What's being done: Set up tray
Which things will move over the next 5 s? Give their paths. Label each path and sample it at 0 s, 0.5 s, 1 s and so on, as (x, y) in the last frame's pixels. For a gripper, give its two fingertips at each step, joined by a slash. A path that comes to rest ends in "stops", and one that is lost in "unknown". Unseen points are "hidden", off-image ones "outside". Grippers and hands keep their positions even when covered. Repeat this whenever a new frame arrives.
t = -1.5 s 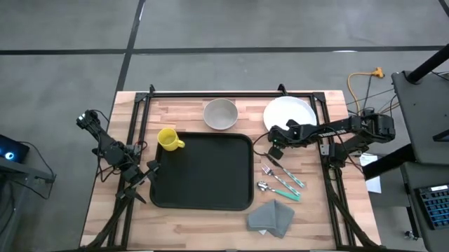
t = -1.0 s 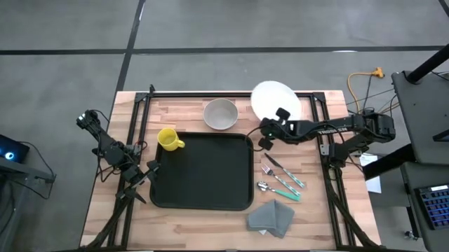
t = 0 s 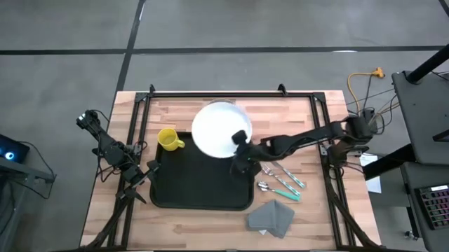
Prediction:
white plate: (222, 130) (215, 147) (208, 163) (200, 170) (190, 177) (186, 178) stops
robot's right gripper: (234, 153)/(234, 153) (228, 172)/(228, 172) (228, 179)/(228, 179) (224, 186)/(224, 185) (213, 190)/(213, 190) (209, 191)/(209, 191) (207, 191)/(207, 191) stops

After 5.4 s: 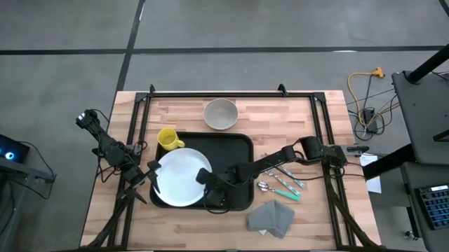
robot's right gripper: (205, 191)/(204, 190) (206, 189)/(202, 186) (208, 190)/(203, 185) (212, 183)/(207, 177) (221, 166)/(217, 159) (222, 147)/(219, 140) (225, 137)/(223, 130) (225, 134)/(224, 126) (226, 133)/(225, 126) (225, 133)/(225, 127) (225, 130)/(225, 130)

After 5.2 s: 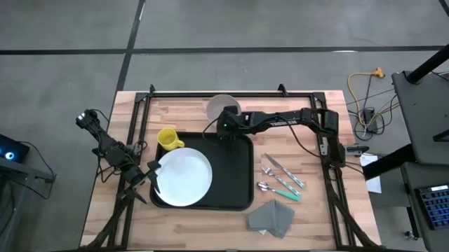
grey bowl: (224, 111) (222, 124) (214, 141) (206, 148) (198, 156) (192, 164) (185, 171) stops
robot's right gripper: (224, 128)/(224, 128) (227, 141)/(227, 141) (221, 158)/(221, 158) (217, 163)/(217, 163) (207, 171)/(207, 171) (201, 185)/(201, 185) (198, 185)/(198, 185) (197, 185)/(197, 185) (197, 185)/(197, 185) (196, 186)/(195, 184) (194, 189)/(191, 186)

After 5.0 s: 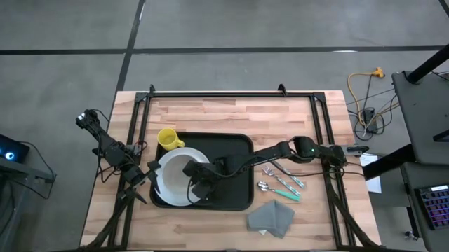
robot's right gripper: (194, 189)/(191, 186) (192, 188)/(189, 186) (191, 188)/(189, 186) (196, 187)/(194, 185) (200, 185)/(198, 182) (212, 180)/(211, 177) (229, 183)/(227, 180) (243, 186)/(241, 183) (262, 191)/(260, 188) (270, 204)/(268, 202) (270, 206)/(268, 203)

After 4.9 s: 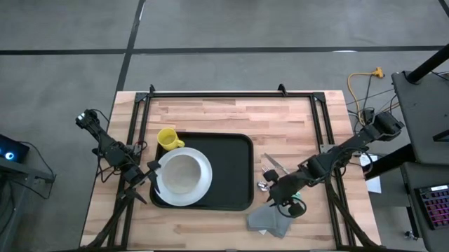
grey cloth napkin: (272, 218) (272, 218) (272, 218) (272, 218) (272, 218) (272, 218) (272, 218) (272, 218) (270, 218) (267, 218) (256, 201)
robot's right gripper: (269, 206)/(267, 203) (274, 209)/(272, 207) (278, 204)/(277, 202) (278, 208)/(277, 206) (275, 210)/(274, 208) (275, 212)/(274, 210) (278, 215)/(274, 211) (274, 218)/(270, 213) (272, 216)/(270, 213) (268, 213)/(268, 213) (259, 207)/(259, 207)

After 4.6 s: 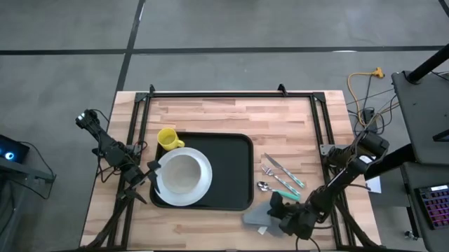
grey cloth napkin: (267, 218) (253, 197) (238, 161) (228, 138) (228, 155) (230, 160) (231, 160) (234, 162) (235, 163) (235, 165) (235, 167)
robot's right gripper: (267, 213)/(267, 213) (257, 201)/(257, 201) (244, 144)/(244, 144) (234, 138)/(234, 138) (229, 151)/(229, 151) (231, 166)/(231, 166) (239, 167)/(239, 167) (244, 169)/(244, 169) (245, 178)/(245, 178) stops

